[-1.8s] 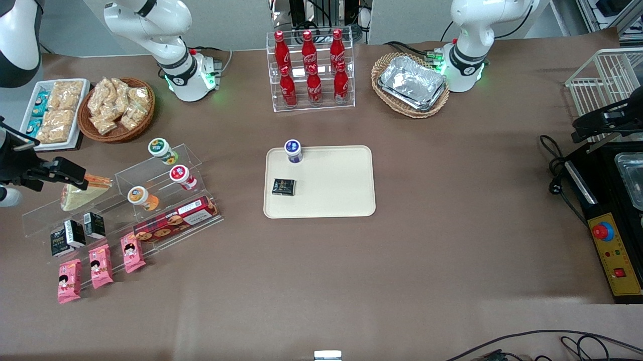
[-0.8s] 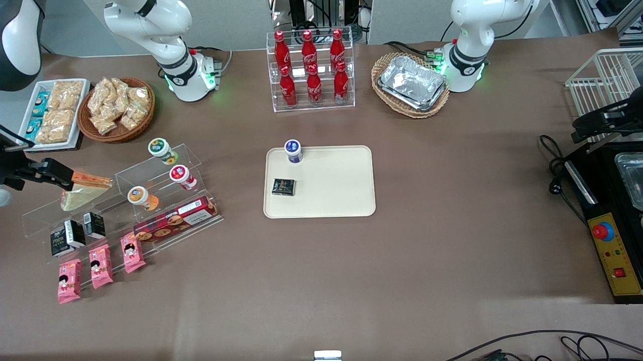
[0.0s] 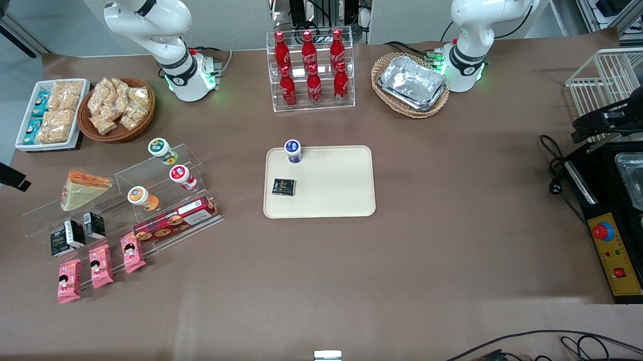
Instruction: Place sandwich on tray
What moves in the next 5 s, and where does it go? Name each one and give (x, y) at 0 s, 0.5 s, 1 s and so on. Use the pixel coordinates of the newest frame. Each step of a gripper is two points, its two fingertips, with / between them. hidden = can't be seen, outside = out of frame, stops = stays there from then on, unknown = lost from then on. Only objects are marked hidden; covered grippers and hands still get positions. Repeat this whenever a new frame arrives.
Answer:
wrapped triangular sandwich: (83, 189) (83, 189) (83, 189) (83, 189) (83, 189) (83, 189) (83, 189) (84, 189) (77, 188) (57, 184) (95, 185)
gripper: outside/(28, 187) outside outside (4, 162)/(18, 189) (33, 172)/(44, 197) (56, 174)/(65, 197) (71, 179)/(79, 201) (80, 186)/(83, 195) (78, 183)/(81, 191) (53, 179)/(56, 187) (57, 182)/(62, 189)

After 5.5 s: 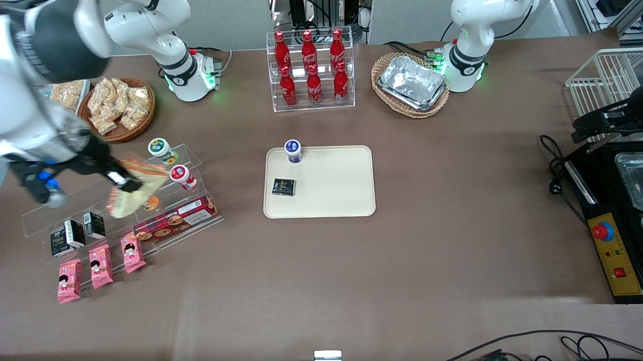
wrapped triangular sandwich: (135, 187) (207, 185) (259, 190) (289, 196) (306, 200) (321, 199) (328, 194) stops
gripper: (134, 180)/(141, 188) (206, 177)/(212, 185) (264, 184)/(268, 193) (299, 194)/(301, 203) (314, 202)/(315, 210) (326, 195)/(328, 202) (331, 188)/(333, 198) (327, 184)/(333, 206) (330, 184)/(335, 208) (315, 178)/(323, 205) (256, 176)/(275, 201)

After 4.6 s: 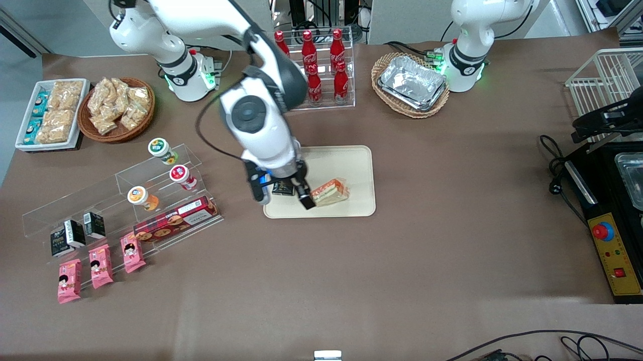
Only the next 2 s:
gripper: (303, 177)/(313, 204) (230, 179)/(253, 201) (156, 193)/(189, 206) (61, 200)/(98, 205) (29, 196)/(68, 199)

